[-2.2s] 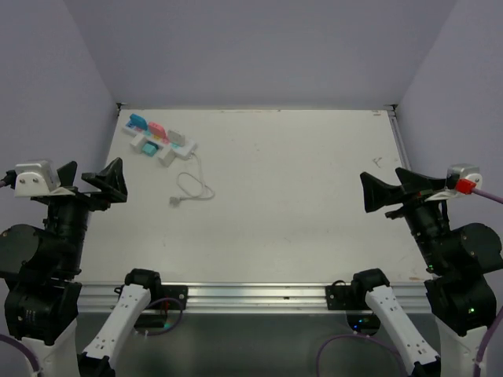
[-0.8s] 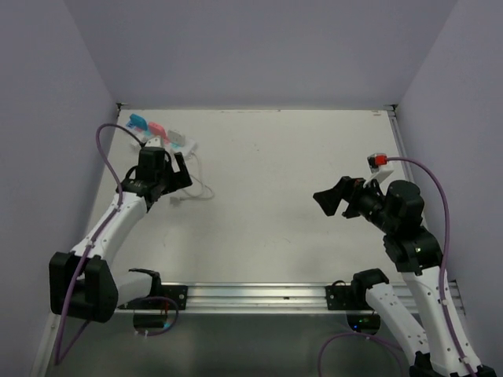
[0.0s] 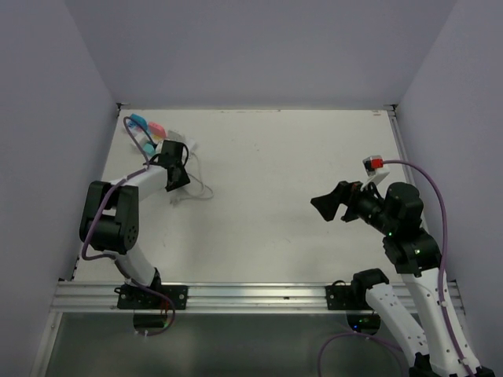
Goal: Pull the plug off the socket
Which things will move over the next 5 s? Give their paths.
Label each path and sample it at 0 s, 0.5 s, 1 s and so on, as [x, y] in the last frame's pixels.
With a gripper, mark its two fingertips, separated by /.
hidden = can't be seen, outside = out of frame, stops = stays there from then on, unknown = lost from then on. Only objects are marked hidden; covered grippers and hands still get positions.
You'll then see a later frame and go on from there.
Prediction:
white power strip: [160, 141] [161, 141] [180, 156] [219, 186] [229, 193] [229, 193] [229, 193] [229, 193] [229, 193] [238, 193] [244, 193]
blue flat adapter: [138, 122] [140, 122] [160, 136] [198, 164] hidden hidden [207, 173] [207, 173] [208, 172] [221, 169] [231, 169]
pink flat adapter: [157, 130] [158, 131] [178, 146] [217, 176] [228, 184] [228, 185] [228, 185] [228, 185] [228, 185] [239, 184] [247, 185]
white flat adapter: [177, 138] [177, 139] [197, 157] [238, 188] [250, 196] [251, 196] [251, 196] [251, 196] [251, 197] [257, 198] [263, 201]
white oblong charger: hidden hidden [185, 174] [226, 207] [238, 217] [239, 218] [239, 218] [239, 217] [238, 217] [243, 216] [247, 215]
white square charger: [138, 142] [139, 143] [157, 157] [195, 186] hidden hidden [207, 196] [207, 196] [207, 195] [216, 191] hidden
teal charger: [149, 148] [150, 149] [168, 164] [206, 195] hidden hidden [219, 204] [218, 204] [218, 204] [226, 201] [232, 201]
robot's left gripper: [175, 186]/[184, 182] [188, 186]/[188, 186] [225, 202]/[226, 202] [275, 243]/[279, 244] [259, 220]/[284, 224] [198, 200]/[223, 196] [182, 217]/[206, 211] [183, 218]/[207, 213] [187, 222]/[212, 218] [203, 216]/[227, 217] [221, 215]/[243, 222]
robot's right gripper: [313, 199]/[334, 194] [313, 200]/[335, 194] [313, 200]/[335, 194] [314, 203]/[337, 197] [309, 203]/[331, 199] [278, 209]/[300, 201] [255, 214]/[274, 199] [251, 216]/[269, 199] [251, 216]/[267, 201] [257, 220]/[275, 208] [259, 223]/[279, 216]

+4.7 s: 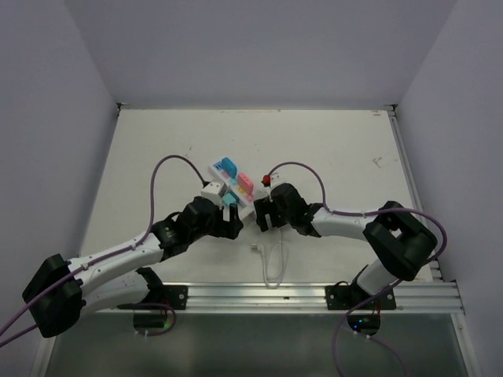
white power strip: [244, 192] [245, 194] [247, 195] [246, 195] [244, 194] [254, 188] [264, 186] [265, 186] [265, 187] [266, 188] [264, 191]
blue flat adapter: [229, 167] [233, 170] [235, 170] [234, 170] [232, 170] [246, 162] [257, 158] [259, 158] [259, 159] [260, 160] [255, 163]
pink flat adapter: [245, 183] [248, 186] [250, 187] [250, 187] [248, 186] [260, 179] [269, 176] [270, 176] [270, 177] [272, 178] [269, 181]
white flat adapter: [262, 199] [265, 203] [266, 204] [266, 204] [266, 204] [274, 197] [282, 195] [283, 195] [283, 196] stops
white oblong charger: [247, 215] [247, 215] [249, 216] [249, 216] [247, 215] [244, 216] [212, 193] [187, 174] stops
white square charger: [221, 188] hidden [223, 191] [223, 191] [221, 190] [233, 180] [244, 176] [245, 177] [246, 177] [247, 178] [243, 183]
teal charger: [229, 200] [233, 202] [235, 203] hidden hidden [245, 188] [250, 188] [251, 188] [251, 189] [252, 191] [249, 195]
robot's left gripper: [219, 218]/[242, 224] [227, 210]/[247, 219] [237, 213]/[252, 224] [244, 218]/[250, 223] [243, 218]/[249, 223] [241, 215]/[247, 220] [209, 197]/[216, 197] [188, 180]/[194, 177] [181, 175]/[190, 164] [172, 184]/[186, 167] [180, 196]/[196, 181]
robot's right gripper: [258, 221]/[278, 212] [258, 225]/[278, 219] [259, 227]/[278, 222] [259, 227]/[278, 222] [259, 226]/[278, 221] [267, 217]/[287, 214] [273, 215]/[293, 213] [274, 216]/[294, 214] [275, 216]/[295, 214] [276, 218]/[296, 215] [275, 221]/[295, 217]

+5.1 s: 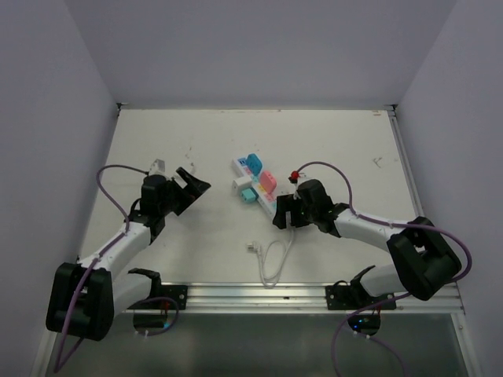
white power strip: [263, 192] [261, 193] [259, 194] [258, 194] [256, 194] [252, 192] [254, 191] [266, 183] [272, 182] stops
blue flat adapter: [254, 164] [251, 166] [248, 167] [247, 167] [245, 167] [241, 166] [247, 164] [264, 156] [273, 154] stops
pink flat adapter: [268, 181] [266, 183] [264, 185] [263, 185] [261, 184] [257, 182] [261, 182] [274, 174] [281, 174] stops
white square charger: [241, 185] [239, 186] [237, 188] [236, 188] [234, 188] [230, 186] [228, 185] [225, 180] [208, 184] [193, 185] hidden
teal charger: [248, 196] [247, 198] [246, 200] [244, 200] [242, 199] [238, 196] [241, 194] [254, 184] [260, 182] stops
robot's left gripper: [193, 199]/[208, 185] [217, 184]/[238, 180] [223, 194]/[240, 181] [229, 197]/[241, 183] [231, 197]/[237, 185] [226, 193]/[231, 182] [224, 195]/[229, 184] [221, 185]/[225, 173] [198, 193]/[202, 182] [183, 188]/[194, 179] [185, 183]/[197, 176]
robot's right gripper: [274, 222]/[294, 218] [273, 224]/[292, 219] [273, 224]/[292, 219] [272, 225]/[290, 219] [270, 224]/[289, 219] [265, 222]/[283, 218] [265, 224]/[283, 221] [274, 213]/[294, 215] [278, 213]/[298, 215] stops

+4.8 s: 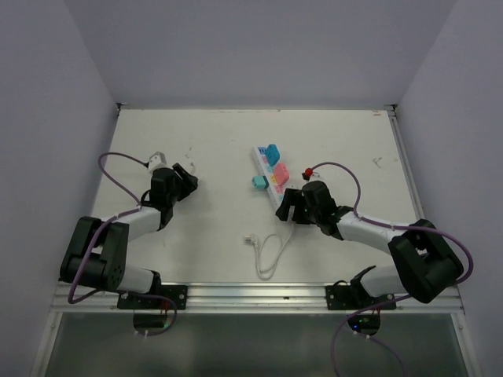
white power strip: [272, 182] [272, 182] [270, 183] [265, 184] [263, 184] [262, 185] [262, 185] [258, 186] [261, 182] stops
blue flat adapter: [273, 154] [271, 155] [270, 156] [261, 156] [258, 156] [255, 157] [256, 156] [252, 159] [260, 154] stops
pink flat adapter: [281, 174] [281, 174] [279, 174] [273, 174] [270, 175] [268, 175] [268, 174] [264, 177] [270, 172] stops
white flat adapter: [291, 194] [291, 194] [289, 194] [285, 194] [283, 194] [281, 194] [281, 194] [278, 196] [281, 192] stops
teal charger: [260, 182] [259, 183] [259, 184] [253, 185] [250, 186] [248, 188] [248, 187] [245, 188] [236, 185] [191, 184] [172, 190]
robot's left gripper: [184, 186]/[195, 178] [188, 184]/[200, 177] [183, 192]/[203, 180] [214, 196]/[232, 185] [236, 195]/[251, 183] [245, 191]/[253, 183] [247, 188]/[252, 182] [244, 189]/[247, 184] [238, 183]/[241, 177] [187, 186]/[190, 181] [169, 198]/[172, 192]
robot's right gripper: [278, 213]/[298, 215] [278, 213]/[298, 215] [277, 214]/[297, 215] [273, 214]/[293, 214] stops

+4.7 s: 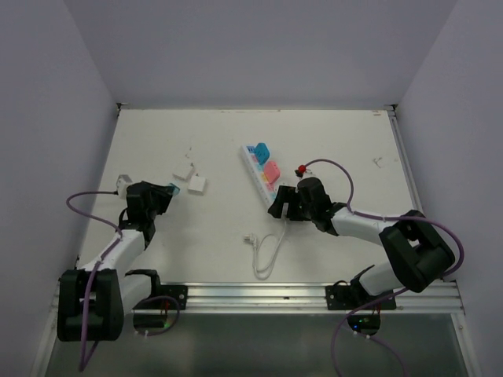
white power strip: [263, 181] [263, 181] [263, 181] [259, 185] [252, 188] [249, 190] [246, 193] [242, 196] stops
blue flat adapter: [262, 153] [262, 153] [262, 153] [257, 157] [250, 160] [244, 161] [243, 164] [247, 168] [251, 170] stops
pink flat adapter: [271, 171] [271, 171] [271, 171] [267, 175] [260, 178] [256, 179] [254, 183] [252, 189] stops
white flat adapter: [282, 192] [282, 192] [282, 192] [278, 195] [272, 198] [269, 199] [266, 203] [258, 211] stops
robot's left gripper: [169, 193]/[172, 188] [172, 190]/[175, 185] [164, 197]/[176, 178] [189, 201]/[205, 187] [229, 211]/[246, 198] [245, 206]/[256, 196] [248, 205]/[254, 200] [239, 207]/[245, 203] stops
robot's right gripper: [271, 211]/[290, 212] [271, 211]/[290, 212] [271, 211]/[291, 212] [265, 217]/[286, 216] [261, 219]/[281, 218] [257, 220]/[276, 219] [256, 223]/[274, 223] [262, 225]/[283, 224] [260, 225]/[277, 225] [250, 219]/[263, 219] [253, 217]/[255, 217]

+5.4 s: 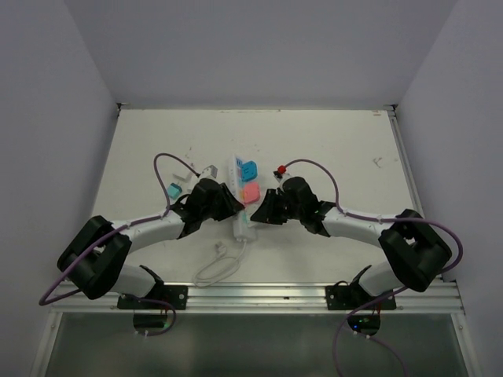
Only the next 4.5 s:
white power strip: [240, 199] [231, 198] [229, 200] [230, 204] [232, 206] stops
blue flat adapter: [248, 171] [240, 170] [237, 172] [242, 177] [244, 179] [245, 180] [246, 181] [246, 181] [244, 181] [238, 181]
pink flat adapter: [251, 192] [242, 192] [239, 193] [242, 199] [243, 200] [245, 201] stops
white flat adapter: [255, 214] [262, 209] [282, 200] [289, 186] hidden hidden hidden hidden hidden hidden
robot's left gripper: [235, 209]/[242, 206] [225, 208]/[232, 205] [223, 209]/[230, 207] [225, 214]/[232, 212] [226, 216]/[233, 214] [227, 217]/[234, 215] [227, 218]/[234, 216] [227, 218]/[234, 216] [227, 219]/[233, 216] [224, 220]/[230, 217]
robot's right gripper: [253, 217]/[255, 217] [259, 210]/[262, 210] [288, 200]/[290, 201] [289, 186]/[291, 188] [294, 180]/[309, 190] [261, 196]/[279, 200] [243, 207]/[258, 211] [241, 203]/[250, 205] [243, 204]/[246, 205] [245, 204]/[248, 205]

